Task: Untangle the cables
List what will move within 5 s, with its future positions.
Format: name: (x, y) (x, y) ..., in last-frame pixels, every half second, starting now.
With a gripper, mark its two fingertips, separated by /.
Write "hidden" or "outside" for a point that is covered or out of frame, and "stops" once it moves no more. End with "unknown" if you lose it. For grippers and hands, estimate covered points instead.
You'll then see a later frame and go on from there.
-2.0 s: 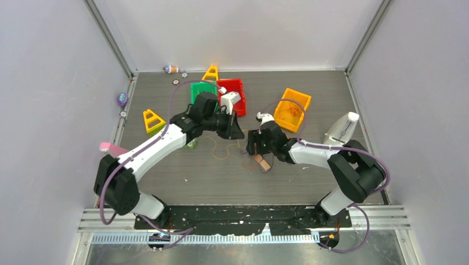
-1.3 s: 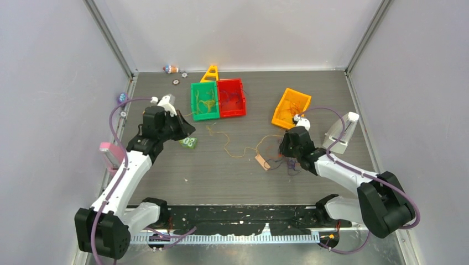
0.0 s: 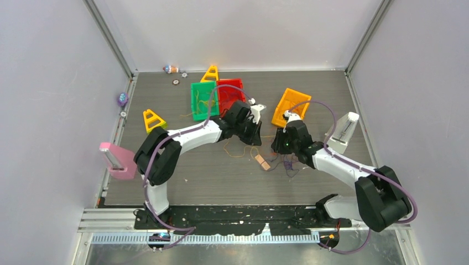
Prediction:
yellow cable: (242, 147) (226, 136) (230, 140) (237, 143) (238, 145) (237, 146) (233, 137) (220, 115) (209, 105) (201, 105) (198, 105)
robot's left gripper: (260, 143)/(261, 143) (223, 128)/(224, 128) (206, 135)/(207, 135) (201, 138)/(220, 137) (210, 143)/(226, 143) (218, 147)/(225, 147) (220, 145)/(221, 145) (212, 107)/(212, 107) (200, 97)/(200, 97) (194, 104)/(201, 102) (186, 98)/(194, 97)
robot's right gripper: (272, 146)/(277, 146) (280, 148)/(288, 150) (273, 143)/(292, 146) (263, 139)/(280, 139) (255, 133)/(271, 132) (249, 138)/(257, 137) (239, 130)/(239, 130) (216, 104)/(216, 104) (198, 89)/(198, 89) (197, 92)/(198, 92) (192, 87)/(192, 87)

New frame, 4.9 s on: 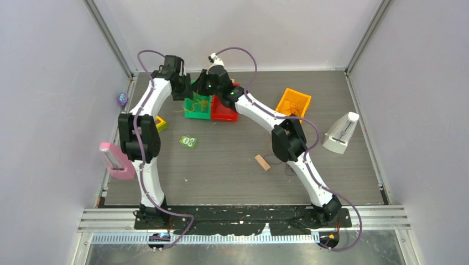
yellow cable: (198, 105) (198, 103) (198, 102) (198, 104) (198, 103) (201, 103) (209, 111) (213, 114) stops
green bin: (198, 100) (198, 100) (198, 100) (198, 100) (198, 100) (201, 100) (208, 108) (211, 112) stops
red bin: (225, 102) (225, 102) (225, 102) (225, 102) (225, 101) (228, 96) (234, 105) (238, 107) stops
robot's left gripper: (186, 99)/(194, 98) (192, 96)/(199, 94) (180, 90)/(191, 87) (180, 97)/(190, 93) (183, 104)/(193, 101) (191, 111)/(192, 111) (195, 121)/(201, 120) (196, 118)/(216, 115) (179, 123)/(201, 121) (187, 148)/(205, 148) (189, 146)/(207, 149)
robot's right gripper: (192, 88)/(193, 88) (208, 98)/(208, 99) (200, 83)/(200, 83) (192, 91)/(205, 93) (213, 90)/(227, 91) (246, 106)/(256, 106) (257, 120)/(266, 120) (265, 128)/(283, 128) (283, 140)/(303, 142) (290, 144)/(311, 149) (289, 146)/(307, 152)

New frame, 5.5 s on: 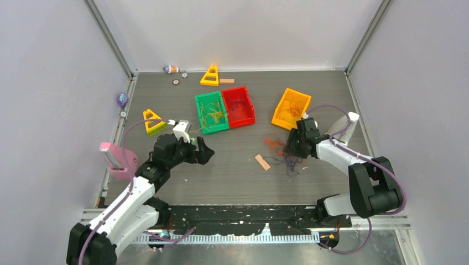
long orange cable: (280, 147) (269, 152) (265, 154) (263, 152) (259, 150) (248, 150) (233, 149) (231, 150) (232, 151) (236, 148) (243, 133)
purple cable: (287, 162) (281, 164) (276, 166) (275, 166) (277, 161) (274, 158) (261, 154) (257, 153) (258, 154) (258, 154) (256, 149)
robot's left gripper: (197, 148)/(214, 151) (223, 146)/(238, 153) (241, 152)/(253, 159) (252, 157)/(252, 158) (236, 146)/(236, 147) (214, 140)/(214, 140) (206, 137)/(206, 137) (217, 138)/(218, 138) (226, 139)/(226, 139) (218, 135)/(231, 147) (227, 133)/(241, 145)
robot's right gripper: (284, 151)/(293, 154) (266, 150)/(276, 152) (268, 150)/(279, 152) (267, 160)/(279, 162) (285, 157)/(285, 157) (302, 156)/(303, 156) (291, 149)/(307, 155) (255, 146)/(271, 140) (234, 141)/(246, 129) (241, 131)/(241, 130) (242, 111)/(242, 110)

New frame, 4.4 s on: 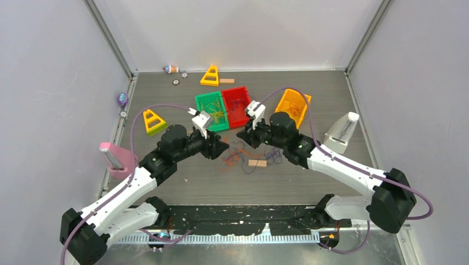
long orange cable: (234, 152) (240, 134) (253, 128) (262, 126) (258, 132) (266, 133) (248, 148) (230, 150) (229, 150) (227, 150) (246, 136)
purple cable: (258, 155) (257, 149) (255, 149) (239, 149) (233, 149) (231, 150) (231, 151) (230, 151) (226, 151) (226, 151) (253, 142)
robot's left gripper: (221, 138)/(229, 144) (222, 134)/(237, 146) (231, 149)/(231, 149) (211, 142)/(212, 142) (202, 143)/(203, 143) (174, 144)/(175, 144) (185, 143)/(186, 143) (192, 143)/(192, 143) (192, 143)/(193, 143) (192, 143)/(192, 143) (185, 143)/(185, 143)
robot's right gripper: (238, 134)/(238, 133) (241, 111)/(242, 110) (269, 100)/(270, 100) (299, 96)/(300, 96) (300, 102)/(301, 102) (335, 98)/(336, 98) (310, 121)/(325, 124) (255, 149)/(270, 142) (241, 155)/(249, 148) (242, 154)/(243, 153) (271, 129)/(272, 129)

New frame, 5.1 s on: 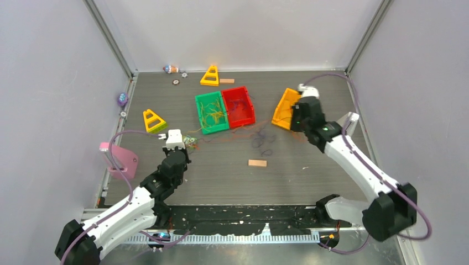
long orange cable: (252, 132) (257, 141) (268, 139) (280, 137) (287, 133) (295, 124) (303, 116) (301, 117) (297, 120) (296, 119) (304, 107)
purple cable: (261, 139) (254, 142) (261, 143) (269, 143) (268, 143) (261, 141) (254, 139) (262, 142) (267, 144) (274, 148) (262, 148)
robot's left gripper: (181, 144)/(181, 144) (162, 147)/(163, 146) (179, 142)/(193, 142) (220, 134)/(237, 145) (249, 128)/(264, 143) (277, 134)/(283, 143) (237, 137)/(237, 137) (236, 132)/(248, 140) (256, 125)/(269, 140) (279, 121)/(291, 139) (293, 130)/(293, 131)
robot's right gripper: (291, 122)/(292, 122) (321, 128)/(321, 128) (311, 128)/(312, 128) (301, 108)/(302, 108) (303, 91)/(304, 91) (302, 89)/(302, 89) (329, 75)/(329, 75) (318, 76)/(319, 76) (313, 76)/(313, 76) (309, 75)/(309, 75) (311, 73)/(311, 73)

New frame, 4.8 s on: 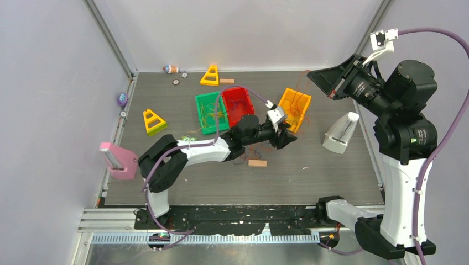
long orange cable: (298, 113) (317, 93) (316, 81) (300, 68) (297, 90) (295, 106) stops
purple cable: (267, 149) (250, 146) (236, 152) (232, 157) stops
robot's left gripper: (291, 127)/(297, 137) (258, 129)/(258, 129) (234, 132)/(235, 132) (226, 141)/(227, 141) stops
robot's right gripper: (310, 73)/(310, 73) (332, 62)/(333, 62) (326, 47)/(326, 47) (305, 44)/(306, 44) (301, 68)/(302, 68) (300, 90)/(300, 90) (294, 96)/(295, 96) (285, 104)/(294, 106) (298, 96)/(315, 101) (303, 116)/(311, 119) (300, 114)/(301, 115)

